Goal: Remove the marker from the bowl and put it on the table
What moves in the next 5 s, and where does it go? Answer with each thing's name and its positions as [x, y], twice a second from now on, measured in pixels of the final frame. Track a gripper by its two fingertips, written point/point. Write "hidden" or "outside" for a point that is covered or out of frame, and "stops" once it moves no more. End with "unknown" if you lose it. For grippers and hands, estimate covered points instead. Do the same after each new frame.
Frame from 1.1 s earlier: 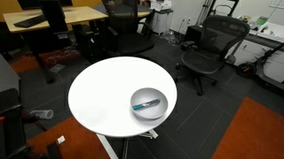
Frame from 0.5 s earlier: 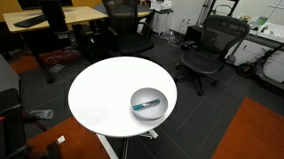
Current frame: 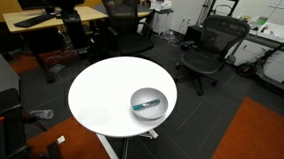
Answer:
teal marker: [146, 104] [146, 104] [146, 104] [146, 104] [146, 104] [146, 104] [146, 104] [146, 104] [148, 102] [150, 98] [133, 85]
gripper: [86, 58]/[79, 42] [112, 76]/[104, 59] [133, 93]/[125, 77] [150, 106]/[141, 91] [158, 107]/[149, 93] [159, 107]/[150, 94] [158, 109]/[149, 95] [155, 109]/[149, 100] [153, 106]/[152, 103] [157, 99]/[155, 96] [150, 82]/[148, 79]

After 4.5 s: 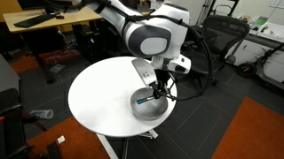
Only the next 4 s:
teal marker: [150, 98] [132, 84] [113, 73] [97, 74] [91, 76] [91, 79] [93, 81] [94, 84] [94, 84]
gripper: [157, 98]/[155, 96] [148, 81]/[147, 78] [120, 73]/[118, 71] [103, 74]/[102, 72] [96, 76]/[95, 74] [97, 79]/[96, 77] [99, 80]/[98, 78] [102, 78]/[98, 70] [100, 70]/[94, 61]

